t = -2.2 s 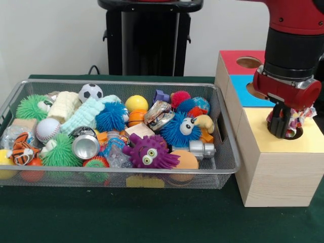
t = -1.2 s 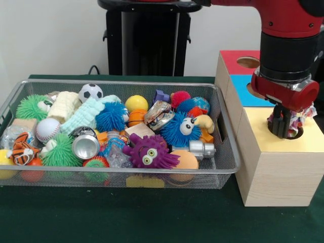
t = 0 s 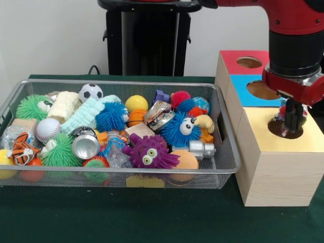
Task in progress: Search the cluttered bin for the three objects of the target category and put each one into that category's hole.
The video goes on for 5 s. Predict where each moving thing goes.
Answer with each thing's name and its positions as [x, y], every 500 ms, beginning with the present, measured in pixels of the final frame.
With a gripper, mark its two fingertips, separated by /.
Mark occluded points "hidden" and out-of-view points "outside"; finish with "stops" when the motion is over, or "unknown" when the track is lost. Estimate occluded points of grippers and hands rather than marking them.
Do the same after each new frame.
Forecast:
colorful crumpled wrapper: [292, 117] [293, 120] [292, 129] [290, 137] hidden hidden hidden hidden hidden hidden [289, 127]
gripper: [289, 126]/[289, 126] [278, 137]/[278, 137] [281, 144]/[281, 144] [280, 158]/[280, 158] [280, 158]/[280, 158] [280, 158]/[280, 158] [280, 158]/[280, 158] [280, 158]/[280, 158] [280, 158]/[280, 158] [279, 155]/[279, 155] [284, 137]/[284, 137]

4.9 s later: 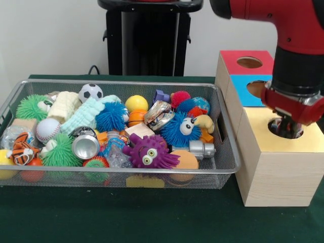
colorful crumpled wrapper: [288, 130] [294, 115] hidden hidden hidden hidden hidden hidden hidden hidden hidden
gripper: [280, 152]/[280, 152] [288, 127]/[288, 127] [295, 111]/[295, 111] [284, 123]/[284, 123] [266, 130]/[266, 130] [283, 95]/[283, 95] [279, 15]/[279, 15] outside [137, 19]/[137, 19] [136, 50]/[136, 50] [137, 69]/[137, 69]

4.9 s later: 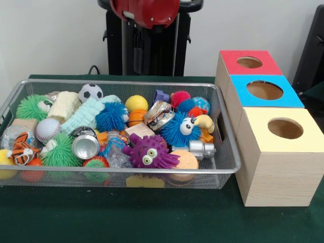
gripper: [136, 69]/[136, 69] [117, 62]/[117, 62] [88, 59]/[88, 59] [87, 73]/[87, 73] [102, 85]/[102, 85] [108, 89]/[108, 89] [108, 92]/[108, 92] [119, 101]/[119, 101] [153, 119]/[153, 119] [148, 97]/[148, 97] [140, 87]/[140, 87]

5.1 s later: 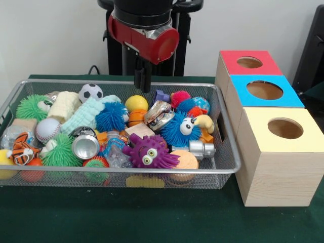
gripper: [138, 87]/[138, 87] [114, 101]/[114, 101] [105, 103]/[105, 103] [119, 102]/[119, 102] [138, 99]/[138, 99] [147, 99]/[147, 99] [140, 88]/[140, 88] [131, 94]/[131, 94] [128, 113]/[128, 113] [126, 111]/[126, 111] [112, 82]/[112, 82]

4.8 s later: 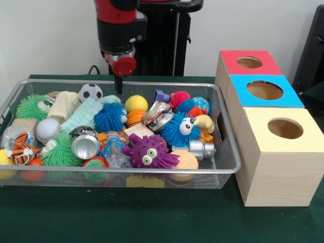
small soccer ball: [91, 95] [91, 95] [91, 95] [91, 95] [91, 95] [91, 95] [81, 93] [63, 92] [58, 93] [55, 94] [50, 94]
mint green cloth: [87, 114] [87, 114] [87, 114] [87, 114] [87, 114] [87, 114] [85, 112] [80, 109] [78, 107] [77, 107] [75, 106]
yellow ball: [137, 106] [137, 106] [137, 106] [137, 106] [136, 106] [132, 106] [139, 106] [135, 106] [131, 105] stops
green spiky toy: [34, 108] [34, 108] [34, 108] [34, 108] [34, 108] [34, 108] [33, 108] [29, 108] [28, 109] [27, 109] [26, 110]
gripper: [118, 92]/[118, 92] [96, 79]/[96, 79] [97, 87]/[97, 87] [134, 100]/[134, 100] [136, 105]/[136, 105] [128, 106]/[128, 106] [101, 97]/[101, 97] [79, 91]/[79, 91] [72, 91]/[72, 91] [70, 90]/[70, 90] [65, 88]/[65, 88]

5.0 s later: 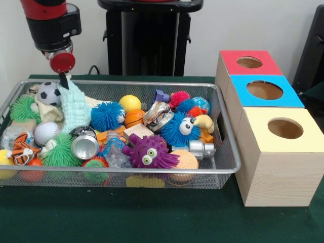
small soccer ball: [50, 94] [35, 98] [27, 112] stops
mint green cloth: [75, 106] [59, 105] [56, 109] stops
cream cloth: [64, 106] [74, 104] stops
gripper: [64, 88]/[64, 88] [42, 88]/[42, 88] [2, 87]/[2, 87] [18, 83]/[18, 83] [66, 84]/[66, 84] [68, 91]/[68, 91] [105, 103]/[105, 103] [147, 98]/[147, 98] [156, 91]/[156, 91] [156, 100]/[156, 100] [171, 107]/[171, 107]

